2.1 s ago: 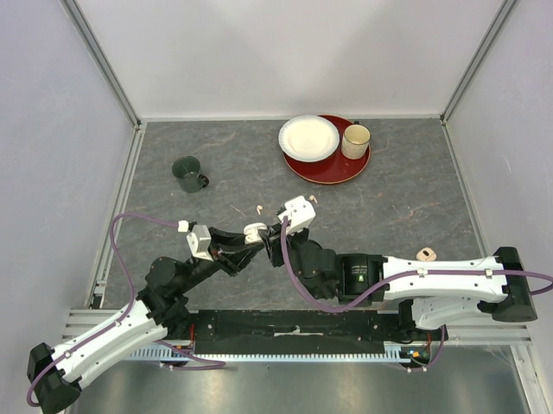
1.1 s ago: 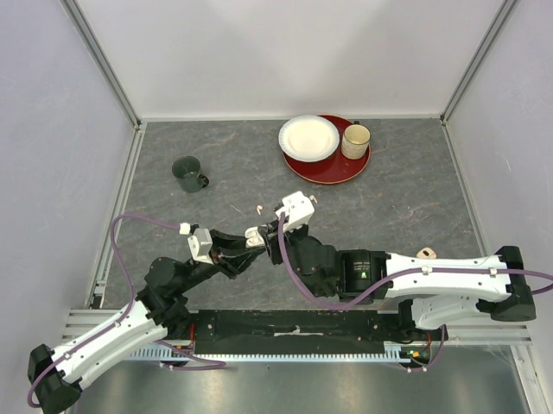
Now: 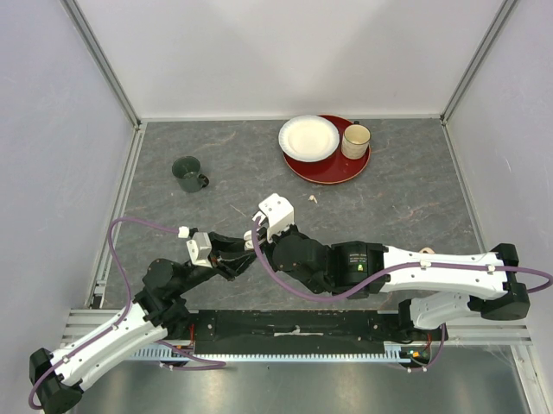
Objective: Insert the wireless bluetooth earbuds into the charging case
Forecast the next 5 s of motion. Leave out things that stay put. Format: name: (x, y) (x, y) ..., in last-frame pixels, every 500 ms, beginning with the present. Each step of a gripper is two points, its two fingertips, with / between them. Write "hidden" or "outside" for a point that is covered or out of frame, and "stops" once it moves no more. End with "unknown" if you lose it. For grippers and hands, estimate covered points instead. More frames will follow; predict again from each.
white charging case: (253, 240) (253, 240) (253, 240) (254, 241) (253, 239) (252, 239) (251, 240) (250, 238) (248, 236) (246, 231) (236, 222)
robot's left gripper: (262, 240)/(265, 247) (262, 240)/(265, 247) (262, 241)/(265, 248) (262, 241)/(265, 248) (261, 240)/(264, 246) (261, 239)/(264, 246) (260, 240)/(263, 246) (259, 239)/(262, 245) (257, 236)/(260, 243) (254, 235)/(257, 241) (246, 219)/(250, 226)
robot's right gripper: (260, 238)/(264, 234) (261, 237)/(265, 234) (259, 239)/(264, 236) (259, 239)/(263, 235) (262, 235)/(266, 232) (261, 237)/(265, 234) (259, 239)/(263, 236) (255, 241)/(262, 236) (251, 239)/(270, 227) (292, 181)/(319, 183) (277, 233)/(298, 237)

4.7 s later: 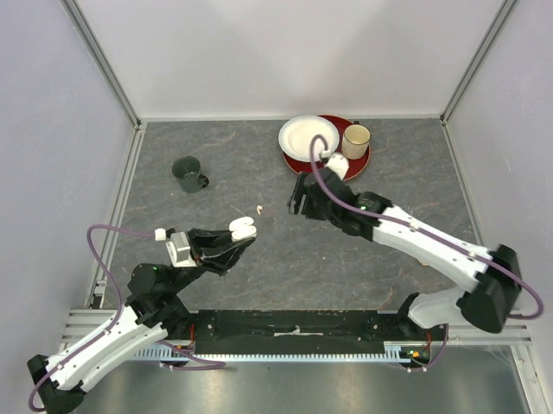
white charging case: (243, 229) (231, 216) (228, 213) (226, 214) (222, 215) (219, 215) (219, 215) (221, 215) (228, 215) (242, 217) (254, 220)
white earbud: hidden (229, 265) (229, 265) (229, 265) (229, 265) (229, 266) (229, 266) (246, 265) (298, 262) (327, 260) (330, 260)
robot's left gripper: (250, 229)/(254, 235) (239, 213)/(244, 221) (237, 212)/(241, 220) (235, 212)/(240, 220) (231, 213)/(236, 221) (229, 214)/(233, 222) (228, 213)/(233, 221) (229, 213)/(233, 221) (230, 212)/(235, 220) (254, 217)/(258, 223) (262, 223)/(266, 229)
robot's right gripper: (291, 202)/(314, 206) (257, 244)/(277, 247) (232, 251)/(249, 254) (224, 258)/(239, 260) (227, 260)/(239, 261) (227, 260)/(235, 261) (229, 260)/(233, 260) (240, 257)/(244, 257) (302, 250)/(305, 250) (334, 256)/(337, 257) (330, 254)/(336, 255)

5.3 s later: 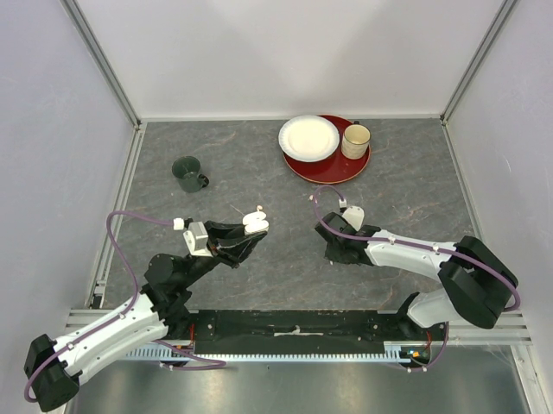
white charging case: (256, 223) (257, 223) (261, 223) (267, 222) (272, 221) stops
white earbud: (330, 260) (330, 259) (327, 244) (322, 213) (303, 205) (285, 211) hidden hidden hidden (270, 228) (269, 227)
robot's left gripper: (262, 224)/(266, 230) (262, 224)/(266, 231) (266, 224)/(269, 230) (272, 225)/(276, 230) (277, 223)/(281, 229) (281, 223)/(284, 229) stops
robot's right gripper: (330, 254)/(337, 255) (332, 253)/(335, 254) (332, 238)/(336, 239) (329, 202)/(332, 203) (306, 197)/(308, 197) (282, 209)/(285, 208) (273, 218)/(276, 217) (273, 216)/(276, 215) (272, 218)/(275, 218) (273, 223)/(276, 222) (271, 223)/(275, 222)

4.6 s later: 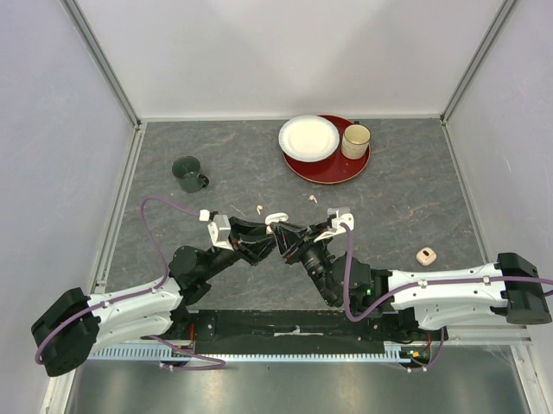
white charging case: (277, 223) (274, 221) (271, 220) (267, 222) (263, 223) (263, 224) (272, 227) (283, 229) (283, 229) (278, 221) (274, 227)
white earbud: (270, 228) (268, 226) (266, 225) (263, 227) (259, 228) (259, 229) (261, 232) hidden hidden hidden hidden
robot's left gripper: (283, 224)/(286, 231) (281, 225)/(284, 231) (279, 222)/(282, 229) (274, 223)/(277, 229) (270, 225)/(273, 232) (269, 223)/(272, 230) (278, 231)/(281, 239) (290, 230)/(292, 238) (289, 230)/(292, 237) (283, 217)/(287, 221) (275, 231)/(279, 230)
robot's right gripper: (273, 223)/(276, 222) (271, 224)/(274, 223) (268, 224)/(279, 221) (293, 208)/(317, 206) (299, 194)/(330, 192) (298, 190)/(328, 186) (278, 199)/(301, 192) (275, 212)/(296, 205) (276, 218)/(297, 211) (306, 201)/(333, 202) (314, 202)/(341, 206)

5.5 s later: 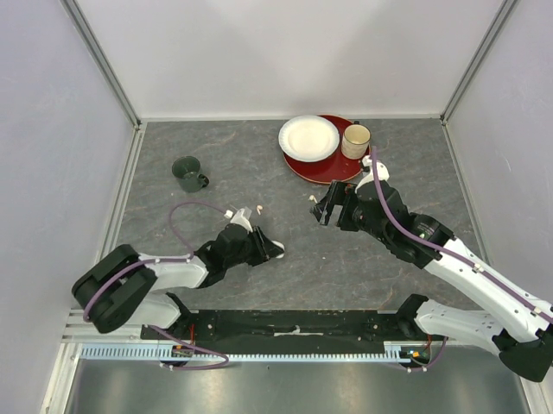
beige charging case: hidden hidden hidden hidden (426, 256) (426, 256) (426, 257) (424, 256) (414, 245) (394, 227) (387, 224)
robot's left gripper: (279, 251)/(283, 250) (282, 255)/(286, 253) (279, 258)/(287, 253) (266, 259)/(279, 252) (242, 240)/(260, 233) (240, 222)/(265, 221) (246, 226)/(270, 225) (249, 228)/(273, 227) (247, 232)/(270, 231) (237, 239)/(259, 237) (230, 240)/(252, 240)
robot's right gripper: (313, 208)/(341, 212) (313, 209)/(341, 213) (313, 210)/(340, 213) (317, 211)/(345, 215) (371, 200)/(398, 215) (413, 237)/(435, 259) (421, 249)/(441, 272) (413, 243)/(432, 264) (411, 239)/(425, 252) (380, 221)/(396, 229) (378, 221)/(395, 228)

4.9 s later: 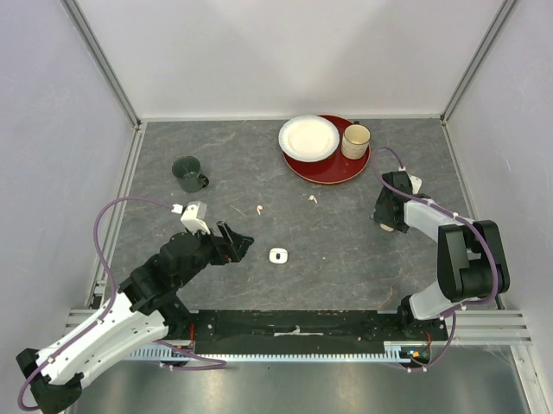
beige charging case: (388, 224) (386, 224) (365, 219) (336, 202) (320, 208) (312, 221) (307, 230) hidden hidden (283, 231) (267, 226)
robot's left gripper: (231, 240)/(252, 238) (231, 241)/(254, 242) (235, 238)/(258, 239) (235, 233)/(257, 235) (234, 230)/(259, 229) (260, 222)/(278, 230) (286, 224)/(301, 232) (297, 228)/(310, 235) (304, 232)/(308, 234) (301, 232)/(304, 234) (268, 221)/(272, 225)
robot's right gripper: (377, 221)/(395, 228) (380, 222)/(393, 228) (358, 228)/(371, 231) (328, 204)/(341, 198) (319, 216)/(326, 200) (313, 230)/(315, 211) (307, 243)/(307, 224) (301, 243)/(302, 225) (296, 242)/(297, 224) (296, 244)/(301, 217) (304, 216)/(329, 194)

